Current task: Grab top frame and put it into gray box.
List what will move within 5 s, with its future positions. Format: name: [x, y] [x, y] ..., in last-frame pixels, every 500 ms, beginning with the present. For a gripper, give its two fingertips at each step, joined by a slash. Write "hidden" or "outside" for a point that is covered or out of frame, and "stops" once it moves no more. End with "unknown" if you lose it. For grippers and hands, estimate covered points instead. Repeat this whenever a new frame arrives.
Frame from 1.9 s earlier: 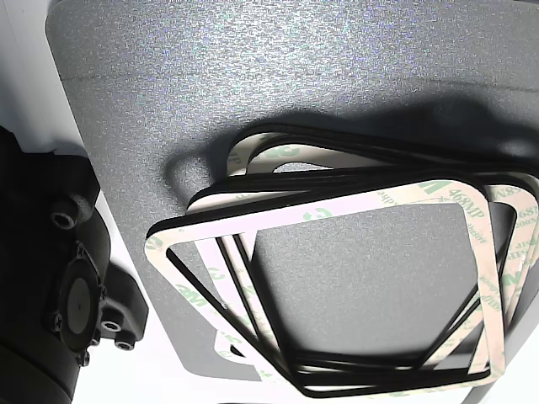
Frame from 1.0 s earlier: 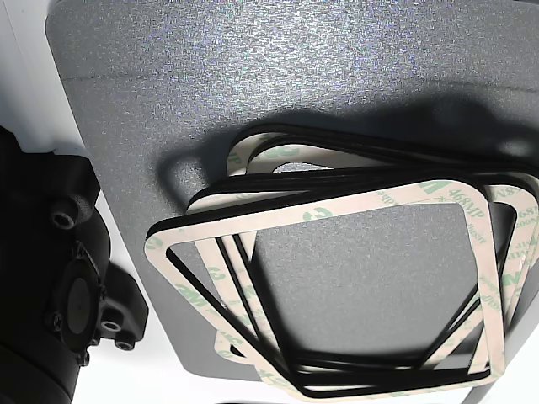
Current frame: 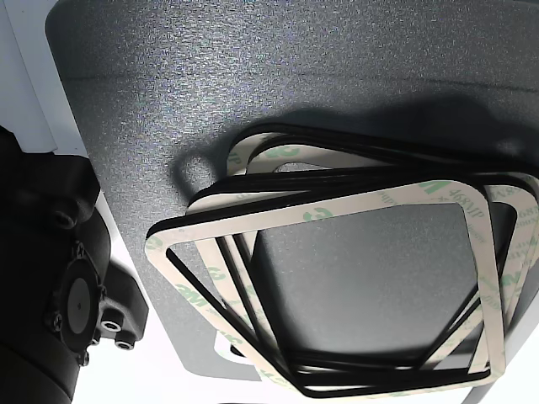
black frame with beige adhesive backing: [347, 288] [347, 288] [347, 288] [347, 288] [347, 288] [347, 288] [347, 288] [347, 288] [347, 288] [357, 307] [380, 353]
black robot gripper: outside outside outside [390, 359]/[505, 355] [408, 329]/[518, 326] [430, 292]/[533, 289] [436, 269]/[527, 269] [441, 257]/[520, 260] [444, 254]/[515, 257] [446, 252]/[511, 255] outside

